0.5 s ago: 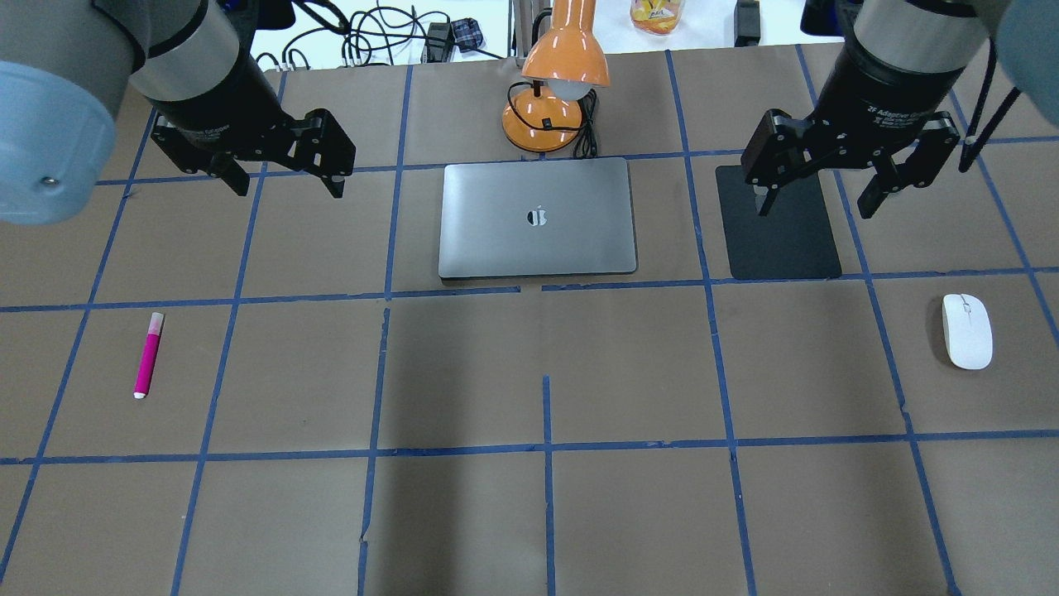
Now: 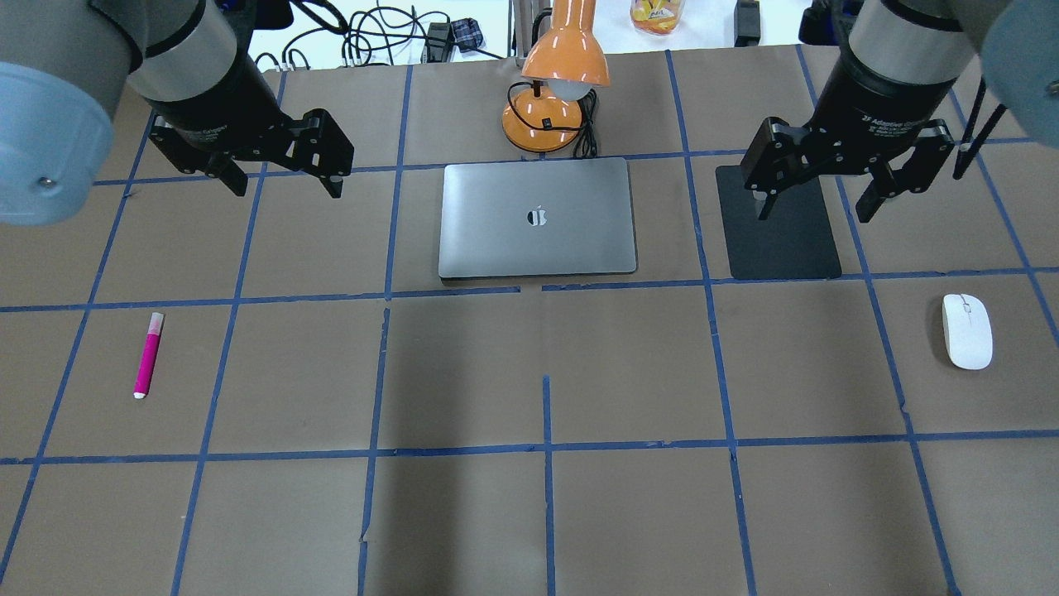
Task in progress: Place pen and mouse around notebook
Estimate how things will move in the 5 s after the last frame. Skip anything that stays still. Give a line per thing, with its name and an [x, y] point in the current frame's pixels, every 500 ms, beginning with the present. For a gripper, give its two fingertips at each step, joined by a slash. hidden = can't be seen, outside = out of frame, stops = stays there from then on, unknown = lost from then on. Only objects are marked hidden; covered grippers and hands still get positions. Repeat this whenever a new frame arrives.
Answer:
pink marker pen: [149, 356] [149, 356] [149, 356] [149, 356] [149, 356] [149, 356] [149, 356] [150, 359] [189, 326] [313, 293] [468, 308]
robot's left gripper: [249, 189]/[336, 191] [208, 207]/[293, 205] [121, 270]/[194, 267] [95, 322]/[157, 323] [125, 349]/[178, 347] [137, 348]/[170, 346] [148, 347]/[158, 347] [149, 349]/[158, 348] [175, 317]/[185, 313] [307, 291]/[318, 285] [453, 304]/[460, 295]
robot's right gripper: [762, 214]/[855, 217] [826, 192]/[917, 201] [919, 225]/[1002, 231] [940, 273]/[1016, 281] [941, 295]/[1012, 307] [944, 312]/[1011, 325] [937, 320]/[1003, 333] [934, 322]/[999, 335] [934, 322]/[996, 334] [934, 327]/[989, 337] [942, 328]/[984, 336]

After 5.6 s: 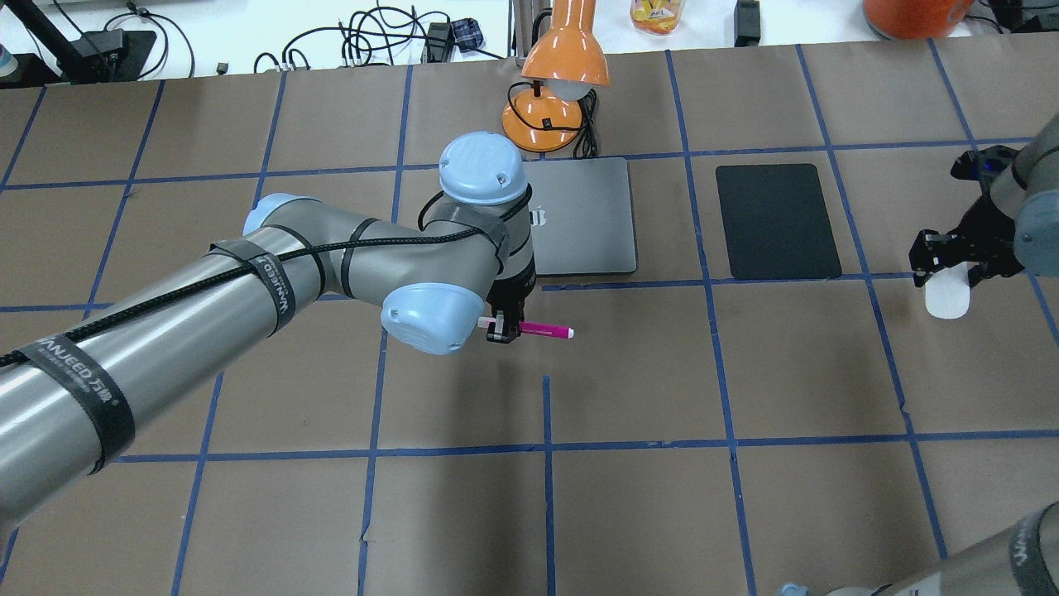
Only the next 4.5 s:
pink marker pen: [526, 328] [532, 336] [538, 344] stops
white computer mouse: [948, 285] [886, 255] [825, 226] [794, 214] [787, 215] [777, 215] stops
robot's left gripper: [513, 330]/[515, 321] [529, 344]/[531, 333] [518, 355]/[533, 310] [463, 323]/[507, 286] [367, 287]/[430, 273] [292, 232]/[369, 228] [279, 223]/[363, 219] [277, 220]/[361, 216] [273, 212]/[358, 207] [274, 212]/[359, 207]
robot's right gripper: [918, 283]/[961, 287] [842, 236]/[883, 235] [786, 214]/[823, 210] [771, 221]/[807, 215] [765, 222]/[800, 216] [753, 215]/[800, 210] [770, 202]/[829, 194] [797, 203]/[870, 200] [795, 226]/[878, 218] [776, 233]/[863, 228]

